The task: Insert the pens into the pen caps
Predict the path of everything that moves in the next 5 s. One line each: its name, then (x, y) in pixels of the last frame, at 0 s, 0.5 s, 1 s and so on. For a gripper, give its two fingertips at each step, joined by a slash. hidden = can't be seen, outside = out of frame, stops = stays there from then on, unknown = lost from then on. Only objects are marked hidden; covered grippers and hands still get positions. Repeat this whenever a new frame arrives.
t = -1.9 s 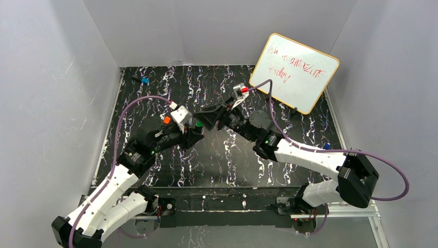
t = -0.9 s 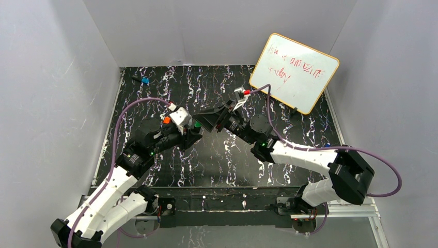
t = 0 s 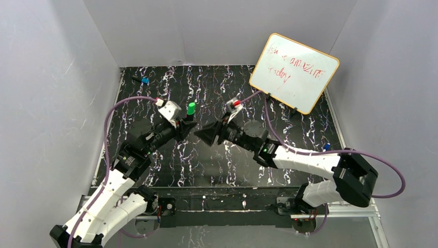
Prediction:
black marker with green cap: (190, 114) (197, 122) (203, 127) (207, 130) (208, 132) (208, 131) (209, 131) (207, 130) (206, 130) (204, 127) (203, 125)
robot's left gripper: (195, 120)/(197, 121) (200, 126)/(201, 128) (206, 134)/(207, 136) (210, 141)/(211, 142) (211, 144)/(211, 145) (210, 143)/(211, 145) (210, 142)/(211, 144) (209, 142)/(210, 144) (207, 140)/(208, 142) (206, 141)/(207, 143) (211, 131)/(211, 133)
robot's right gripper: (194, 132)/(202, 126) (205, 127)/(215, 115) (222, 135)/(229, 117) (215, 143)/(219, 126) (210, 137)/(214, 122) (211, 135)/(215, 120) (211, 136)/(215, 120) (210, 128)/(211, 124) (208, 132)/(211, 122) (222, 124)/(236, 105) (223, 114)/(229, 99)

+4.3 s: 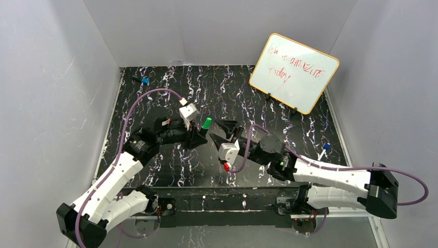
black marker with green cap: (204, 128) (203, 126) (203, 123) (204, 123) stops
robot's left gripper: (207, 139)/(208, 140) (207, 141)/(208, 143) (211, 129)/(212, 131) (216, 131)/(216, 133) (217, 131)/(217, 133) (217, 132)/(217, 134) (217, 132)/(217, 134) (214, 127)/(215, 129) (214, 126)/(214, 128) (217, 130)/(217, 131) (215, 132)/(216, 134)
robot's right gripper: (209, 132)/(213, 119) (218, 123)/(231, 103) (227, 111)/(232, 98) (223, 120)/(220, 107) (216, 124)/(211, 110) (207, 122)/(204, 109) (203, 115)/(203, 114) (202, 112)/(202, 112) (202, 111)/(202, 111) (204, 114)/(204, 114) (205, 116)/(205, 116)

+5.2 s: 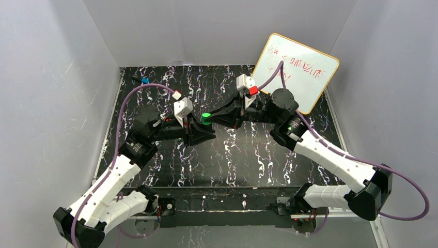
black marker with green cap: (206, 123) (207, 125) (207, 126) (206, 127) (204, 127) (203, 127) (202, 128) (201, 130) (200, 132) (198, 134) (197, 136)
robot's left gripper: (215, 132)/(216, 134) (215, 134)/(215, 135) (213, 135)/(214, 137) (212, 135)/(213, 137) (210, 134)/(211, 136) (210, 134)/(211, 136) (209, 135)/(210, 137) (209, 137)/(209, 139) (206, 138)/(207, 140) (202, 140)/(203, 142) (200, 142)/(201, 144)
robot's right gripper: (205, 116)/(205, 116) (205, 119)/(205, 119) (205, 121)/(205, 121) (204, 122)/(204, 122) (203, 123)/(203, 123) (202, 125)/(202, 125) (199, 126)/(199, 126) (199, 129)/(199, 128) (199, 130)/(199, 130) (199, 132)/(199, 132) (201, 135)/(201, 135)

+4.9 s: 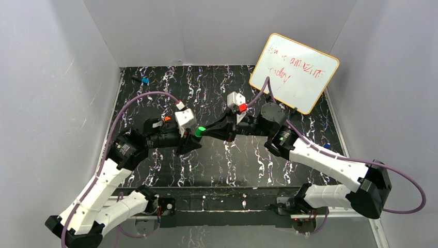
black marker with green cap: (197, 136) (196, 140) (198, 136) (204, 119) (208, 115) (200, 119) (195, 122) (196, 124) (200, 129) stops
robot's left gripper: (201, 141)/(202, 143) (198, 145)/(199, 147) (201, 127)/(202, 129) (206, 118)/(206, 120) (207, 113)/(208, 114) (197, 121)/(199, 122) (194, 120)/(196, 121) (196, 123)/(197, 123) (200, 127)/(201, 127) (199, 127)/(201, 127) (204, 127)/(206, 128)
robot's right gripper: (200, 133)/(200, 133) (201, 137)/(201, 137) (210, 173)/(210, 173) (220, 188)/(220, 188) (225, 178)/(225, 178) (229, 175)/(229, 175) (227, 178)/(227, 178) stops

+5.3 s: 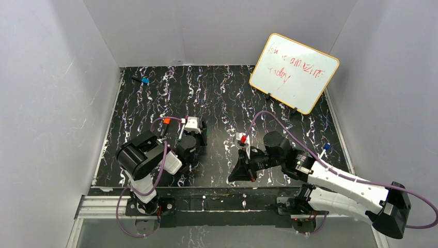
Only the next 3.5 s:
robot's left gripper: (204, 127)/(205, 127) (205, 126)/(206, 126) (208, 128)/(209, 128) (205, 130)/(206, 129) (206, 130)/(206, 129) (206, 132)/(208, 129) (197, 136)/(205, 127) (183, 120)/(199, 115)
robot's right gripper: (228, 179)/(228, 179) (228, 179)/(228, 179) (228, 179)/(228, 179) (228, 179)/(228, 179) (229, 179)/(229, 179) (229, 177)/(229, 177) (230, 178)/(230, 174) (227, 158)/(238, 146)

